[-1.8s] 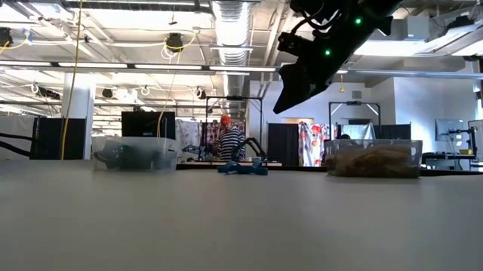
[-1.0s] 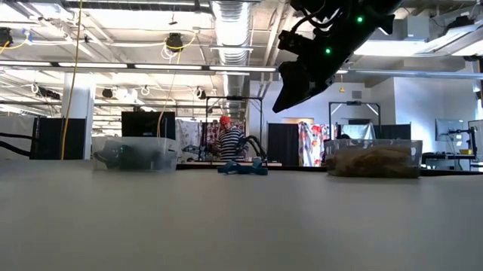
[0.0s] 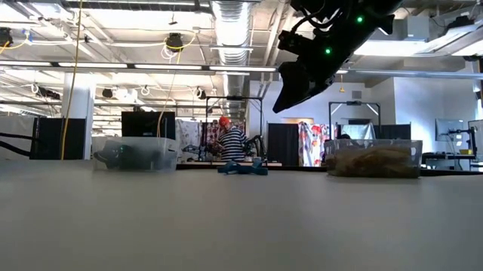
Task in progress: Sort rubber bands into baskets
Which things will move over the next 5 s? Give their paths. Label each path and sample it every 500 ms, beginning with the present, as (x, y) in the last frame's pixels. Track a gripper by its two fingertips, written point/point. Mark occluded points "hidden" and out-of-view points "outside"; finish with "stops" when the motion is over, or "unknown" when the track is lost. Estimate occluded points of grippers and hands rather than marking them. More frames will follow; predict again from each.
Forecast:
robot's left gripper: outside (171, 16)/(180, 30) (197, 87)/(203, 95) (220, 100)/(226, 103) (224, 149)/(230, 152) (227, 172)/(230, 175) (225, 160)/(225, 160) (213, 97)/(213, 97) (154, 15)/(154, 15) outside outside
robot's right gripper: (273, 112)/(285, 108) (275, 115)/(287, 111) (278, 118)/(290, 113) (282, 122)/(294, 116) (285, 131)/(297, 127) (288, 137)/(300, 133) (288, 137)/(299, 133) (287, 137)/(299, 133) (284, 135)/(296, 132) (275, 127)/(287, 126) (275, 127)/(287, 126)

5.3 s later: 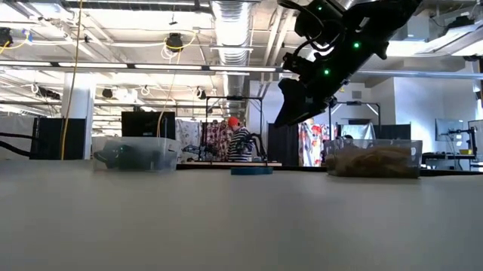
blue rubber band: hidden hidden hidden (32, 126) (32, 126) (32, 126) (32, 126) (22, 126) (9, 124) (5, 123) (5, 123)
white plastic basket: hidden hidden (17, 148) (37, 152) (37, 152) (37, 152) (37, 152) (34, 152) (28, 151) stops

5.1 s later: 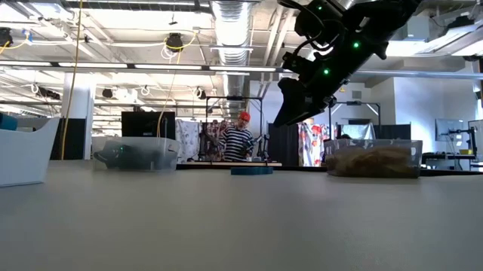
blue rubber band: (251, 171) (251, 171) (251, 171) (251, 171) (251, 171) (251, 171) (248, 166) (233, 141) (217, 116) (113, 49) hidden
white plastic basket: (25, 151) (15, 148) stops
robot's left gripper: outside outside outside (107, 80)/(90, 71) (195, 115)/(195, 115) (224, 148)/(228, 149) (238, 169)/(245, 171) (236, 171)/(239, 172) (217, 131)/(217, 131) (124, 19)/(124, 19) outside
robot's right gripper: (274, 126)/(286, 125) (274, 126)/(286, 125) (273, 126)/(286, 125) (273, 126)/(286, 125) (284, 136)/(296, 133) (286, 137)/(298, 134) (289, 140)/(301, 136) (290, 140)/(301, 136) (290, 140)/(302, 137) (288, 139)/(300, 136) (285, 137)/(298, 134)

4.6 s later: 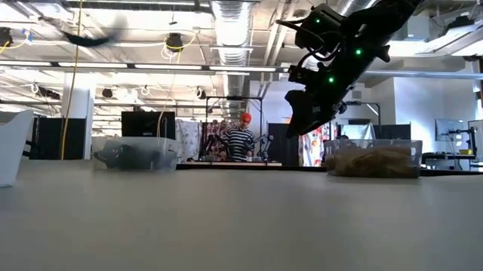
robot's left gripper: outside outside outside outside outside outside (69, 20)/(58, 8) (83, 39)/(74, 24) (91, 76)/(87, 65) (97, 84)/(100, 79) (98, 85)/(104, 82)
robot's right gripper: (286, 138)/(299, 135) (285, 137)/(298, 134) (285, 137)/(298, 134) (285, 137)/(298, 134) (285, 137)/(298, 134) (290, 66)/(297, 69) (382, 11)/(376, 21) (404, 45)/(398, 55) (404, 90)/(403, 95) (406, 80)/(408, 83) (403, 83)/(406, 85)

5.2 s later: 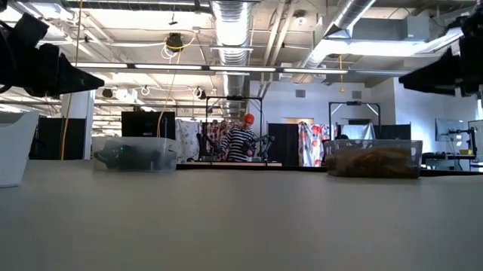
robot's left gripper: (99, 85)/(104, 83) (97, 68)/(98, 62) outside outside outside outside (119, 24)/(105, 11) (130, 44)/(120, 35) (134, 51)/(127, 42) (126, 103)/(119, 97) (124, 110)/(117, 105)
robot's right gripper: (400, 78)/(405, 82) (405, 40)/(396, 57) outside/(394, 26) outside outside outside outside/(413, 2) (413, 8)/(400, 23) (409, 11)/(398, 27) stops

